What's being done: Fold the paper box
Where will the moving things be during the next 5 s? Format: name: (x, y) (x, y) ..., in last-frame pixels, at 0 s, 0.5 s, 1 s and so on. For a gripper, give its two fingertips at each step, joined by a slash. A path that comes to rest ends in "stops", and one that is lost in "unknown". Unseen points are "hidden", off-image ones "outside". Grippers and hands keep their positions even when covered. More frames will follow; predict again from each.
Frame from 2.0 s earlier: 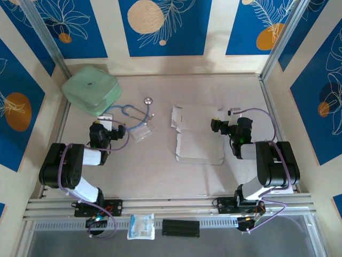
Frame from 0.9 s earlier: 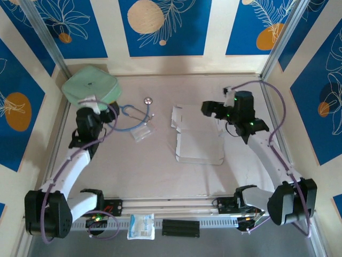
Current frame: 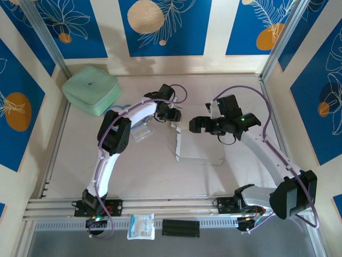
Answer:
white and blue paper box: (199, 134) (194, 138) (190, 141) (188, 141) (188, 142) (187, 141) (187, 142) (186, 143) (185, 143) (188, 142) (188, 136)
robot's left gripper: (170, 119)/(178, 119) (173, 121)/(173, 121) (166, 123)/(166, 123) (164, 120)/(164, 121) (163, 121)/(163, 121) (162, 122)/(162, 122) (162, 123)/(162, 123) (161, 123)/(162, 123) (160, 123)/(160, 123) (145, 119)/(154, 123) (145, 130)/(155, 130)
robot's right gripper: (192, 127)/(208, 129) (197, 124)/(213, 125) (193, 121)/(206, 106) (198, 120)/(202, 112) (196, 121)/(200, 112) (200, 115)/(204, 106) (195, 115)/(196, 112) (194, 118)/(195, 116) (192, 117)/(192, 117) (191, 112)/(191, 112) (189, 107)/(189, 107)

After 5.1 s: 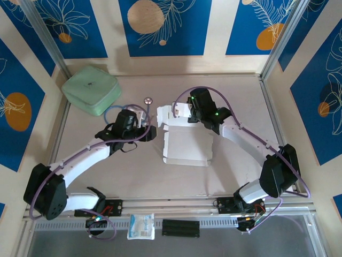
white and blue paper box: (188, 134) (189, 139) (188, 137) (187, 139) (186, 139) (189, 139) (192, 138) (194, 137) (194, 137) (197, 134) (198, 135)
robot's left gripper: (145, 130)/(155, 131) (150, 129)/(159, 131) (157, 116)/(163, 128) (164, 101)/(170, 114) (168, 108)/(170, 114) (170, 110)/(170, 110) (172, 112)/(172, 112) (173, 112)/(173, 112) (173, 111)/(173, 112) (173, 110)/(175, 117) (160, 99)/(166, 100)
robot's right gripper: (189, 106)/(189, 106) (190, 112)/(190, 112) (190, 111)/(190, 111) (192, 112)/(192, 112) (191, 113)/(191, 113) (191, 115)/(192, 112) (207, 108)/(212, 111) (199, 114)/(201, 121) (200, 108)/(200, 113) (200, 109)/(200, 109) (199, 111)/(199, 111)

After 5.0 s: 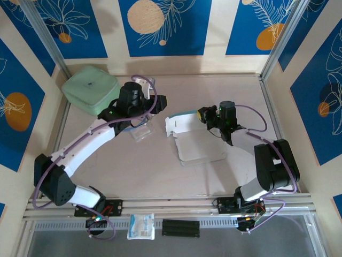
white and blue paper box: (198, 135) (199, 139) (199, 138) (198, 138) (198, 137) (199, 137) (201, 137) (201, 137) (202, 138) (203, 138) (205, 138)
robot's left gripper: (160, 99)/(166, 100) (167, 123)/(174, 120) (171, 124)/(177, 121) (174, 121)/(180, 117) (175, 120)/(178, 119) (168, 122)/(174, 123) (173, 141)/(179, 141) (172, 141)/(179, 140) (175, 140)/(182, 139) (180, 138)/(183, 138) (184, 139)/(188, 138)

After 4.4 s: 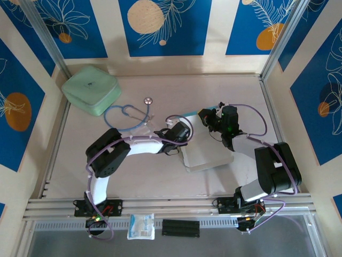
white and blue paper box: (203, 138) (204, 138) (206, 137) (205, 136) (204, 135) (204, 135) (202, 136) (196, 137) (194, 137) stops
robot's left gripper: (178, 138)/(183, 137) (183, 139)/(187, 138) (187, 140)/(191, 140) (181, 134)/(190, 135) (155, 119)/(165, 120) (168, 126)/(174, 127) (168, 127)/(169, 127) (166, 122)/(166, 122) stops
robot's right gripper: (198, 112)/(198, 113) (199, 112)/(199, 112) (199, 112)/(199, 113) (200, 113)/(200, 113) (201, 113)/(201, 113) (200, 113)/(200, 113) (198, 113)/(199, 116) (195, 113)/(204, 104) (195, 127)/(196, 116) (196, 122)/(196, 111) (196, 116)/(196, 112)

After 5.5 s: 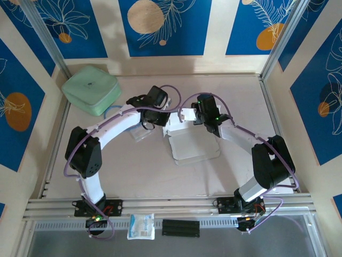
white and blue paper box: (192, 135) (197, 136) (197, 140) (193, 138) (189, 140) (189, 140) (192, 142) (194, 142) (197, 139) (196, 139) (193, 141)
robot's left gripper: (165, 121)/(165, 121) (169, 121)/(172, 121) (157, 114)/(166, 117) (139, 109)/(148, 120) (150, 122)/(153, 132) (156, 126)/(157, 132) (164, 130)/(165, 132) (166, 131)/(168, 134) (169, 130)/(172, 133) stops
robot's right gripper: (193, 109)/(193, 108) (192, 111)/(192, 110) (193, 115)/(193, 114) (190, 112)/(190, 112) (183, 115)/(183, 115) (183, 115)/(183, 115) (182, 117)/(182, 117) (183, 117)/(183, 117) (185, 116)/(185, 115) (186, 116)/(186, 116) (188, 118)/(188, 118)

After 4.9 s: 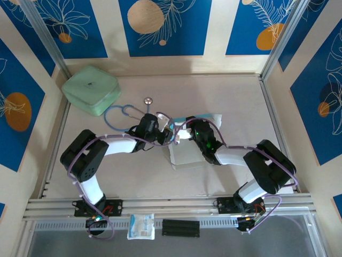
white and blue paper box: (193, 141) (191, 142) (185, 144) (185, 144) (185, 144) (187, 144) (189, 145) stops
robot's right gripper: (188, 118)/(188, 118) (187, 120)/(187, 119) (186, 131)/(187, 123) (202, 122)/(212, 122) (187, 124)/(192, 134) (188, 119)/(189, 121) (191, 120)/(191, 121) stops

